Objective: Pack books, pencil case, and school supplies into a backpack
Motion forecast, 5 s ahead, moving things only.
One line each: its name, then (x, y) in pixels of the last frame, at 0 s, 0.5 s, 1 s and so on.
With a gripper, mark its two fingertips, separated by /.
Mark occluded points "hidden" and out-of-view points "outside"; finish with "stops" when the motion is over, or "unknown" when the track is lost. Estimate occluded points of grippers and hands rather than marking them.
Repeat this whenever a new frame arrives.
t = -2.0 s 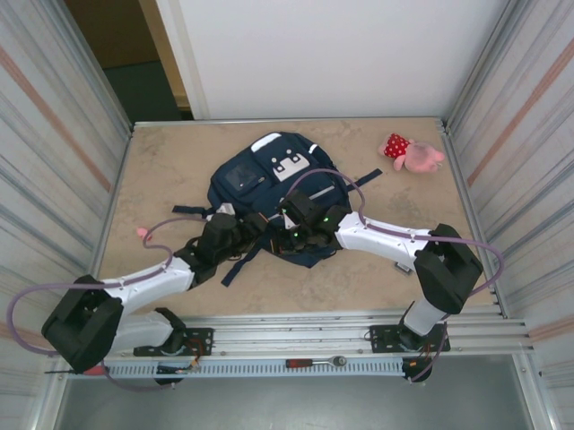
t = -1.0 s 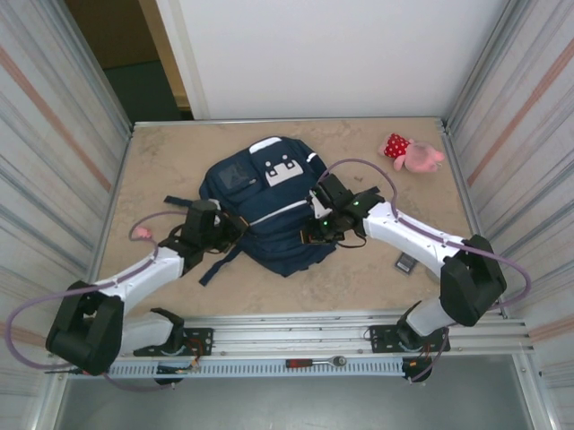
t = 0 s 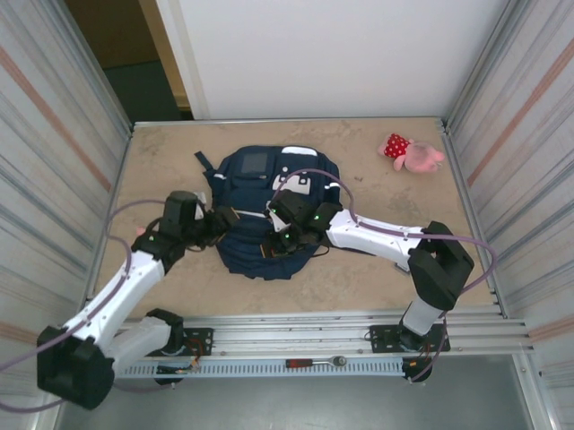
left gripper: (237, 218)/(235, 220) (239, 225)/(237, 228) (240, 232)/(239, 235) (243, 228)/(241, 231) (240, 230)/(239, 233) (240, 230)/(239, 233) (238, 230)/(237, 233) (238, 233)/(237, 237) (246, 238)/(244, 243) (258, 243)/(255, 249) (268, 245)/(264, 252)
right gripper: (262, 249)/(263, 253) (276, 244)/(277, 248) (291, 239)/(291, 243) (316, 213)/(317, 217) (318, 207)/(319, 211) (320, 203)/(321, 207) (321, 201)/(323, 204) (334, 194)/(335, 201) (347, 196)/(349, 207) (354, 205)/(357, 220) (356, 212)/(359, 232)

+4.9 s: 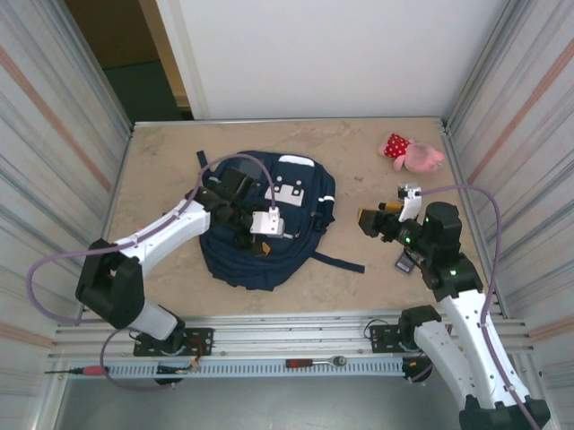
left gripper: (268, 246)/(264, 254) (269, 240)/(265, 247) (271, 234)/(266, 241) (271, 233)/(266, 239) (271, 232)/(266, 238) (271, 232)/(266, 237) (271, 232)/(266, 237) (272, 230)/(268, 236) (274, 227)/(271, 233) (284, 229)/(282, 235) (239, 212)/(239, 216)
right gripper: (360, 211)/(364, 231) (340, 213)/(339, 234) (320, 215)/(314, 238) (311, 216)/(305, 238) (305, 218)/(301, 237) (301, 219)/(298, 236) (300, 223)/(297, 234) (296, 226)/(295, 233) (295, 230)/(294, 236) (294, 234)/(295, 237) (302, 228)/(304, 233)

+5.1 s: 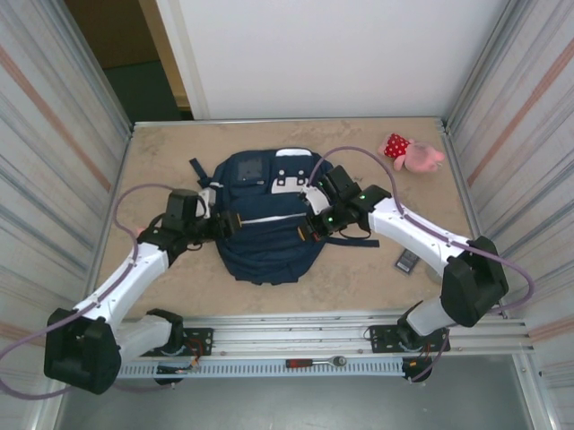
left gripper: (239, 220)/(239, 224) (253, 230)/(253, 233) (261, 238)/(261, 242) (269, 247)/(269, 250) (274, 250)/(274, 254) (272, 239)/(272, 243) (276, 235)/(276, 239) (280, 232)/(280, 236) (282, 230)/(282, 233) (271, 230)/(271, 234) (258, 235)/(258, 238)
right gripper: (299, 230)/(300, 235) (285, 237)/(287, 242) (292, 240)/(293, 244) (298, 242)/(299, 247) (293, 243)/(294, 246) (290, 232)/(291, 236) (293, 228)/(294, 232) (295, 225)/(296, 229) (295, 223)/(296, 227) (300, 219)/(301, 223) (296, 223)/(298, 227)

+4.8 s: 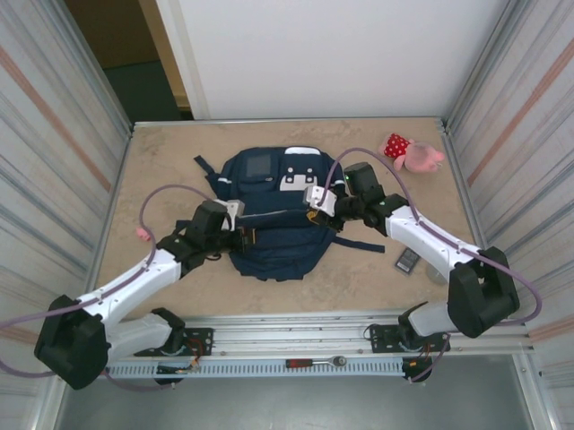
navy blue backpack: (279, 211) (279, 211) (285, 211) (290, 213) (294, 215) (299, 217) (297, 222) stops
left gripper: (255, 235)/(255, 238) (262, 235)/(262, 238) (245, 227)/(245, 230) (248, 222)/(248, 225) (250, 217)/(250, 220) (253, 211)/(253, 215) (248, 215)/(247, 225) (256, 221)/(252, 232) (265, 223)/(260, 233) (266, 225)/(262, 235) (270, 232)/(265, 241)
right gripper: (308, 214)/(309, 218) (278, 237)/(280, 242) (291, 211)/(293, 214) (291, 212)/(292, 215) (290, 213)/(291, 216) (289, 214)/(291, 218) (291, 205)/(290, 223) (343, 200)/(346, 222) (393, 228)/(418, 248) (396, 243)/(424, 263) (394, 240)/(418, 256)

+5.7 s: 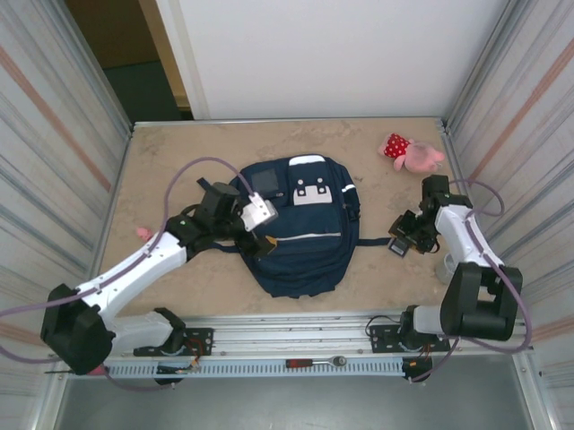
small dark rectangular eraser: (402, 244) (395, 237) (387, 236) (380, 236) (372, 235) (364, 234) (350, 236) (329, 239) (310, 236) (300, 230) hidden
left gripper: (276, 241)/(271, 250) (285, 254)/(282, 261) (291, 253)/(288, 259) (296, 252)/(294, 257) (301, 251)/(300, 255) (299, 235)/(297, 239) (298, 221)/(296, 225) (301, 215)/(298, 220) (304, 213)/(301, 218) (304, 212)/(301, 217) (292, 213)/(289, 222)
right gripper: (392, 235)/(409, 246) (387, 228)/(403, 241) (379, 228)/(395, 240) (371, 227)/(388, 239) (363, 227)/(380, 238) (357, 225)/(374, 237) (344, 227)/(361, 241) (325, 228)/(340, 246) (309, 223)/(322, 246) (311, 223)/(324, 247) (317, 218)/(323, 236)

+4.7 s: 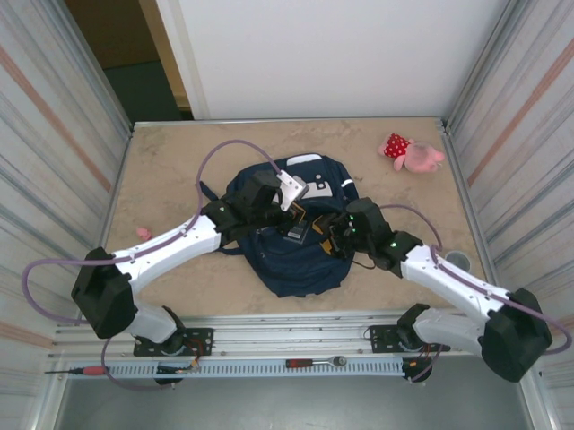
small dark rectangular eraser: (299, 229) hidden hidden (297, 236) (300, 236) (305, 236) (309, 236) stops
left gripper: (304, 212)/(301, 217) (284, 213)/(281, 225) (255, 218)/(254, 230) (253, 225)/(252, 233) (262, 235)/(261, 240) (269, 244)/(266, 250) (276, 253)/(272, 260) (276, 254)/(272, 262) (276, 254)/(272, 262) (276, 251)/(272, 259) (277, 248)/(273, 254)
right gripper: (314, 226)/(325, 248) (319, 212)/(321, 228) (301, 242)/(305, 252) (293, 240)/(297, 245) (296, 229)/(298, 232) (301, 226)/(304, 230) (307, 224)/(309, 227) (308, 223)/(311, 227) stops

